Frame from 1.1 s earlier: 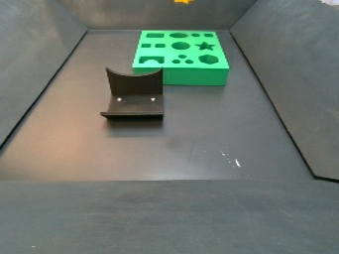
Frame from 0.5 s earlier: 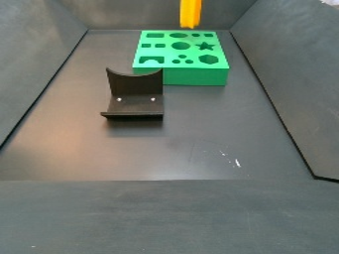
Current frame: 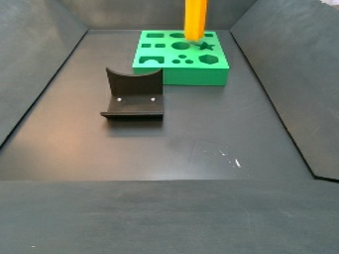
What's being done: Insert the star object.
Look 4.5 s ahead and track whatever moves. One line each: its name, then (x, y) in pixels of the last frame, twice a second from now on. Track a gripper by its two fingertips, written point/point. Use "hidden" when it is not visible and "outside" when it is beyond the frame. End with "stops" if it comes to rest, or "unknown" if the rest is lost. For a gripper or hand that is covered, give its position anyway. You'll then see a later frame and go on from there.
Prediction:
yellow star peg: (197, 10) (202, 12) (204, 12) (205, 13) (205, 13) (206, 14) (208, 15) (208, 16) (206, 21) (206, 29)
robot gripper: outside outside outside outside (198, 1)/(218, 0) (199, 2)/(219, 0) (201, 3)/(221, 0) (200, 4)/(221, 2) (198, 11)/(220, 8) (197, 20)/(218, 17)

